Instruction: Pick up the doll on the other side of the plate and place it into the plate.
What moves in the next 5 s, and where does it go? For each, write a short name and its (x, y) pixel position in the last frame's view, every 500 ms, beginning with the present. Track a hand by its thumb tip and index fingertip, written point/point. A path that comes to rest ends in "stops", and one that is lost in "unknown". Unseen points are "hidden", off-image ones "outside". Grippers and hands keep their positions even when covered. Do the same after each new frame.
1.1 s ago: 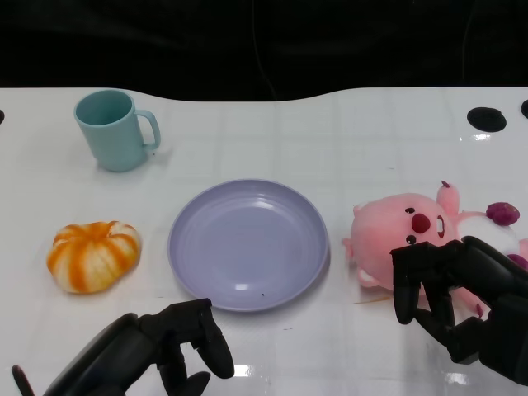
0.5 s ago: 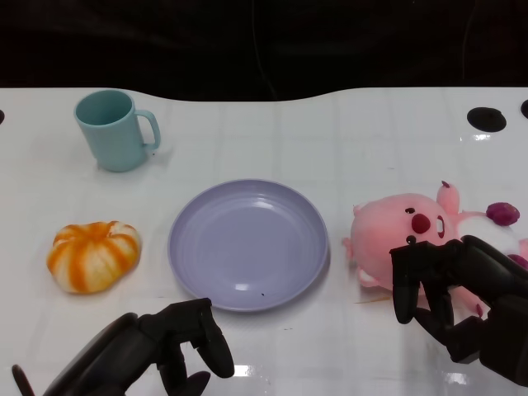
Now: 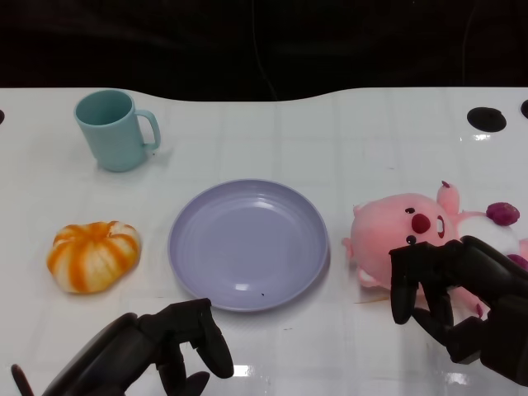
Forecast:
pink plush doll: (437, 242) (437, 242) (437, 242) (437, 242) (437, 242) (437, 244) (429, 238) (427, 232) (426, 231) (407, 217) (347, 200)
hand on the left: (205, 375)/(226, 375) (205, 375)/(226, 375) (205, 376)/(225, 375) (205, 377)/(225, 376) (205, 378)/(225, 377) (205, 381)/(226, 380) (209, 382)/(230, 381) (210, 384)/(231, 383) (209, 385)/(229, 384) (212, 393)/(233, 392) (226, 394)/(247, 394)
hand on the right: (413, 310)/(400, 321) (395, 311)/(367, 299) (406, 303)/(372, 252) (417, 295)/(376, 206) (421, 286)/(376, 181) (414, 278)/(371, 191) (400, 269)/(359, 192) (397, 263)/(357, 197) (393, 259)/(359, 195) (368, 241)/(347, 176) (312, 225)/(284, 161)

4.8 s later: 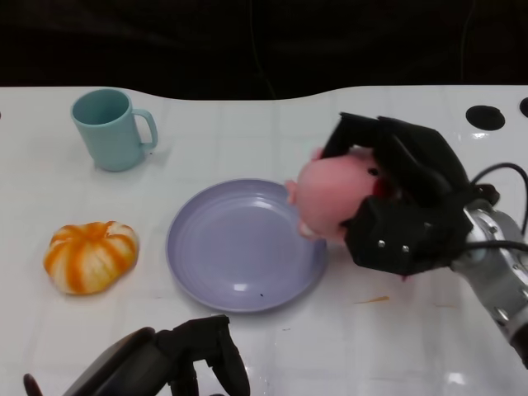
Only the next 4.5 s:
pink plush doll: (382, 201) (295, 197) (269, 215) (259, 235) (257, 241) stops
hand on the left: (221, 394)/(243, 394) (233, 394)/(254, 394) (233, 394)/(255, 394) (233, 393)/(254, 394) (231, 391)/(253, 394) (229, 386)/(250, 388) (229, 381)/(249, 382) (226, 375)/(245, 374) (218, 372)/(235, 369) (217, 371)/(233, 368)
hand on the right: (342, 224)/(321, 160) (266, 225)/(229, 163) (244, 241)/(196, 182) (241, 251)/(198, 168) (246, 244)/(201, 150) (284, 253)/(241, 165) (339, 261)/(310, 230) (397, 292)/(375, 300) (414, 315)/(397, 327) (414, 316)/(399, 329)

